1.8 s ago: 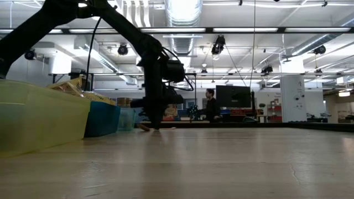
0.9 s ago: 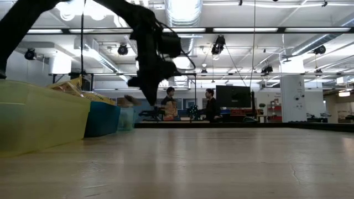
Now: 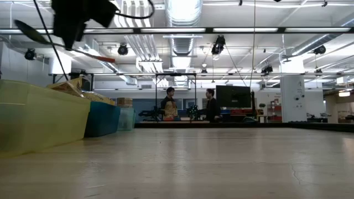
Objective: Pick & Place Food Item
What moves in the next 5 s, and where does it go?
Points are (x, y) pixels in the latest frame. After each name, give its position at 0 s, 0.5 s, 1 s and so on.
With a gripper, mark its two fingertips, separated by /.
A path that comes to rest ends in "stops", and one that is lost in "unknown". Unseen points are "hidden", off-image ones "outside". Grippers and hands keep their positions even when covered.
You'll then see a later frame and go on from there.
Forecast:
metal spoon with reddish handle: (62, 45) (20, 59) hidden hidden hidden hidden hidden hidden hidden hidden hidden
robot's left gripper: (72, 49)/(72, 49) (9, 38)/(9, 38) (17, 80)/(17, 80) (25, 96)/(25, 96) (26, 109)/(26, 109) (23, 115)/(23, 115) (21, 131)/(21, 131) (32, 124)/(38, 124) (34, 112)/(58, 110) (58, 102)/(43, 102) (40, 116)/(7, 118)

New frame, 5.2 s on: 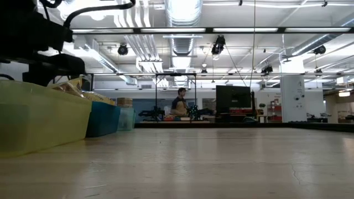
robot's left gripper: (30, 117)/outside (23, 132)/outside (12, 138)/outside (3, 138)/outside outside outside outside outside (76, 43)/(73, 20) outside (137, 4)/outside

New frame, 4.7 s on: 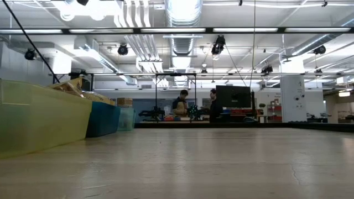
robot's left gripper: outside (128, 19)/(128, 5) (112, 42)/(113, 31) (109, 52)/(109, 40) (98, 64)/(96, 52) (96, 74)/(94, 62) (98, 76)/(95, 66) (97, 80)/(95, 71) stops
robot's right gripper: outside outside outside outside outside outside/(296, 4) outside/(291, 25) outside/(296, 27) (345, 10)/(296, 32) stops

